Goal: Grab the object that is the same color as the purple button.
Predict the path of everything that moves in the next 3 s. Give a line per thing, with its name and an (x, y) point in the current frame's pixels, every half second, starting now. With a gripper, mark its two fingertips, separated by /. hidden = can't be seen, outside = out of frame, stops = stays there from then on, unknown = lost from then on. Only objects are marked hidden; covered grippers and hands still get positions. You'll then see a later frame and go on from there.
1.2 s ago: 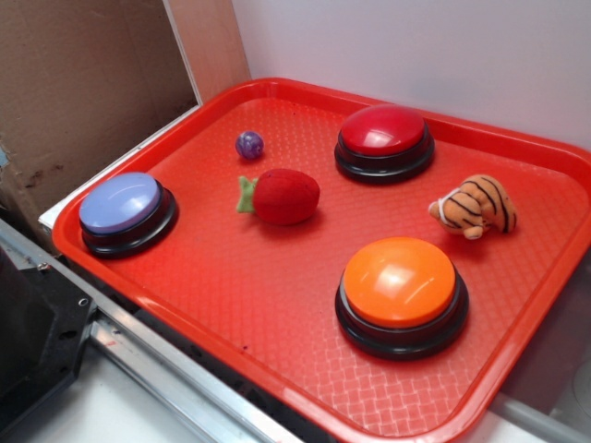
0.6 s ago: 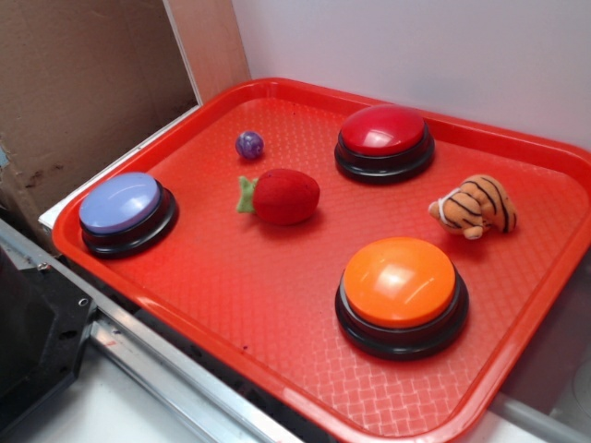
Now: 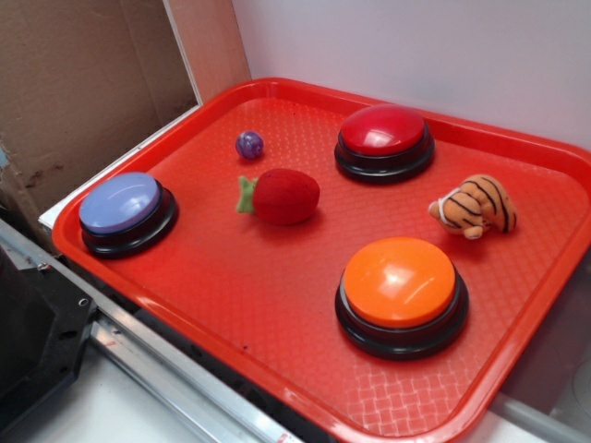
robot's right gripper: outside (200, 58)/(238, 85) (200, 90)/(232, 113) (215, 111)/(244, 135) (227, 136)/(253, 162) (239, 151)/(259, 172) (221, 140)/(239, 157)

